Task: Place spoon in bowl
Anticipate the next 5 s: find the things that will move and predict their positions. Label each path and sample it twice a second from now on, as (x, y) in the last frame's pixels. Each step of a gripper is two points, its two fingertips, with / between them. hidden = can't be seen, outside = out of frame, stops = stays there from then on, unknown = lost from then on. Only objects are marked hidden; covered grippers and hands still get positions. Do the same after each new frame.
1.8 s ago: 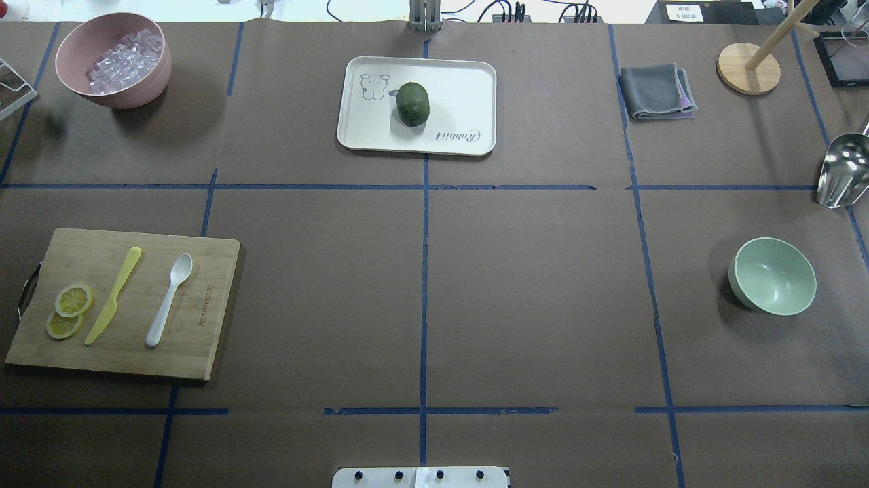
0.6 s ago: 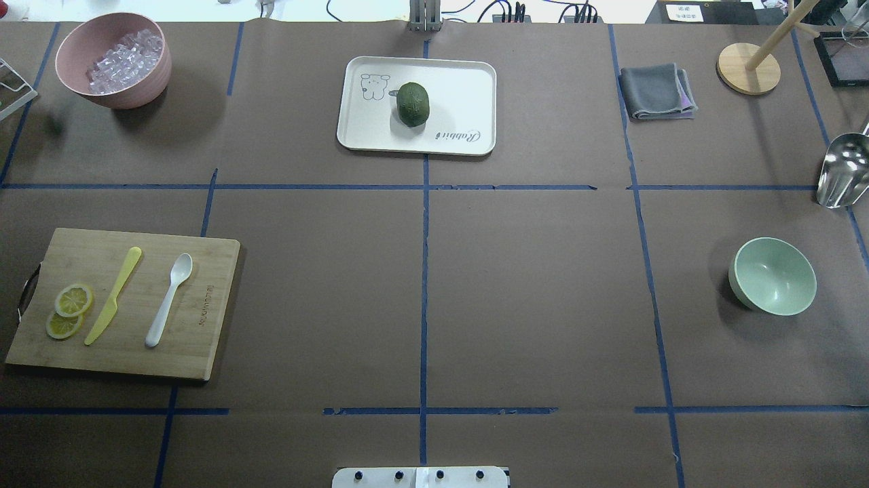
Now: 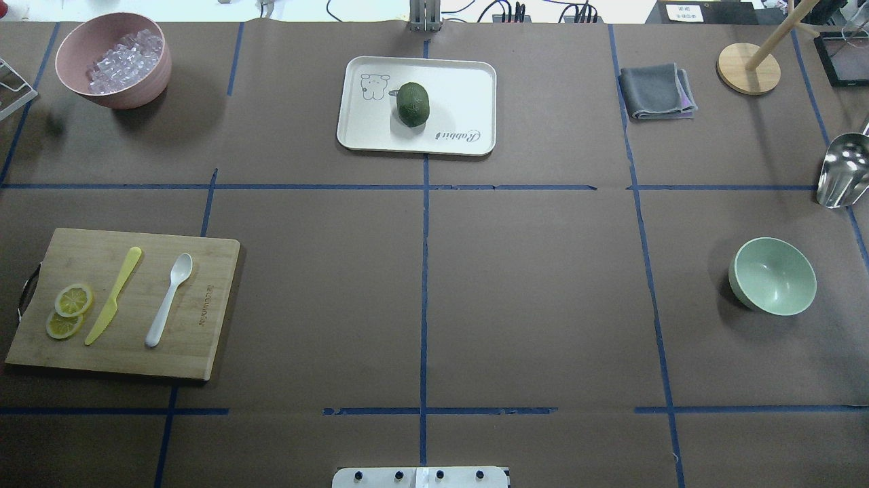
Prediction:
mint green bowl: (773, 277) (773, 277) (773, 277) (773, 277) (773, 277) (773, 277) (773, 277) (754, 265) (709, 249) (563, 259) (470, 268)
robot's right gripper: outside outside outside (857, 226)/outside (827, 240)/outside (790, 257)/(837, 259) (783, 271)/(818, 272) (789, 268)/(792, 268) (692, 254)/(694, 254) (546, 268)/(548, 269) (495, 277)/(497, 278)

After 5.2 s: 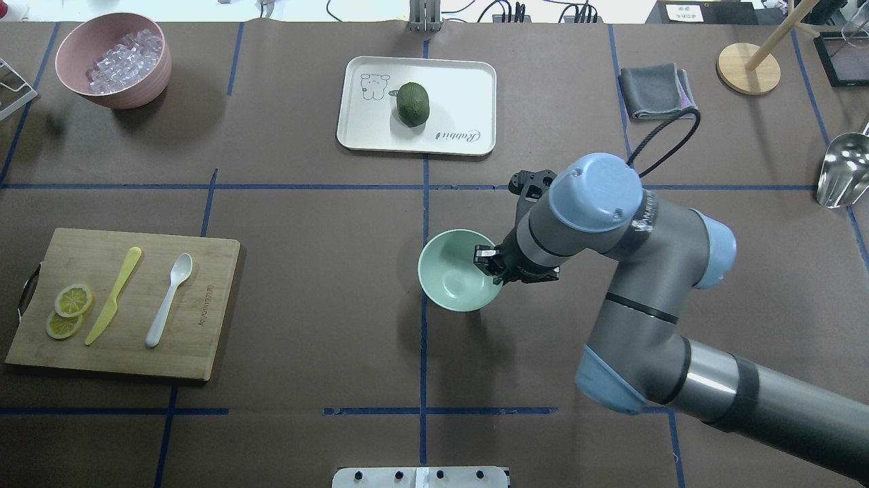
mint green bowl: (460, 270) (434, 271) (430, 272) stops
robot's left gripper: outside outside outside outside outside/(7, 176) (51, 217)/(104, 229) (116, 267)/(167, 279) (144, 279)/(190, 292) (152, 282)/(191, 293) (158, 285)/(187, 294) (156, 287)/(184, 295)
robot's right gripper: (484, 275)/(486, 276) (469, 279)/(472, 280) (467, 283)/(470, 284) (461, 262)/(492, 271) (579, 214)/(632, 232) (695, 207)/(748, 219) (728, 211)/(781, 221) stops

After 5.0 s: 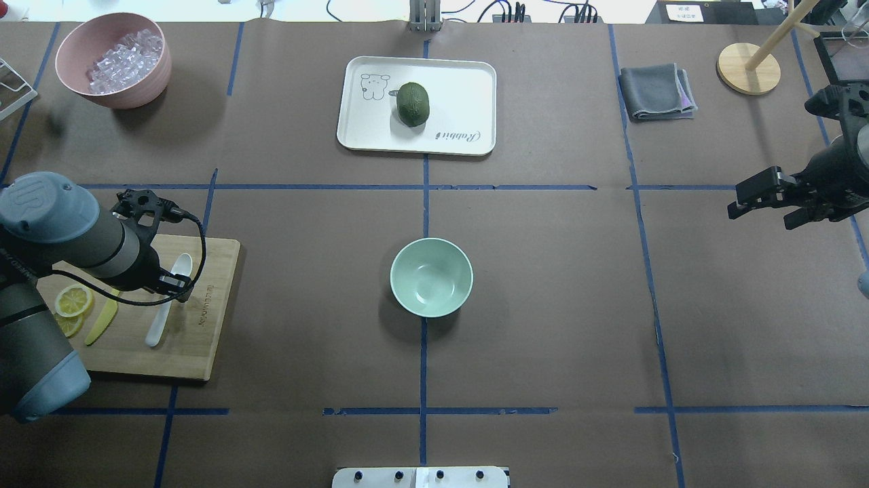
white plastic spoon: (170, 297) (170, 297) (179, 296) (190, 295) (237, 282) (313, 274) (404, 274) (413, 283) (422, 292) stops
robot's left gripper: (156, 287)/(184, 295) (157, 288)/(182, 295) (163, 291)/(176, 295) (173, 300)/(181, 302) (241, 273)/(249, 275) (342, 278)/(350, 280) (407, 268)/(415, 271) (422, 275)/(430, 278) (419, 283)/(429, 286) (403, 273)/(444, 286) (309, 229)/(353, 240)
robot's right gripper: (731, 214)/(784, 223) (734, 215)/(787, 225) (735, 217)/(789, 226) (735, 217)/(788, 226) (747, 207)/(800, 218) (778, 208)/(833, 218) (800, 215)/(854, 223) (800, 216)/(855, 224) (798, 215)/(853, 223) (797, 213)/(851, 221) (815, 214)/outside

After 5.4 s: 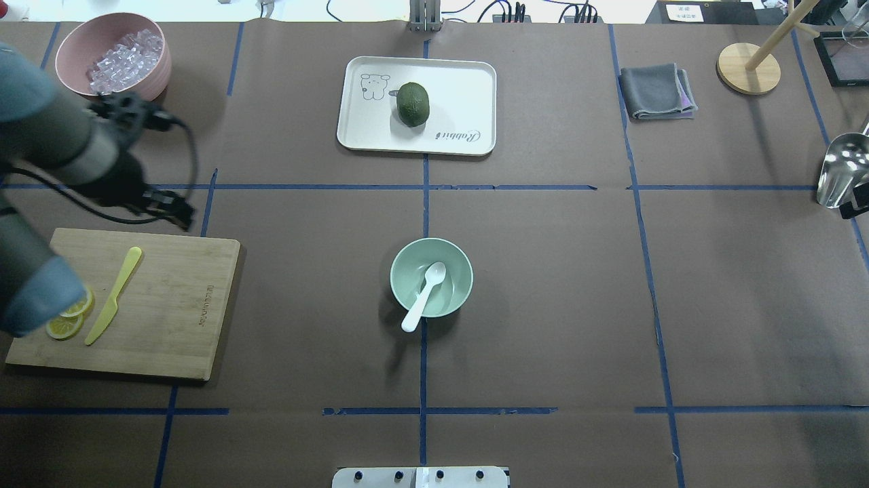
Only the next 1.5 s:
robot's left gripper: (153, 211)/(198, 225) outside/(19, 213) outside outside
robot's right gripper: (844, 213)/outside outside outside outside

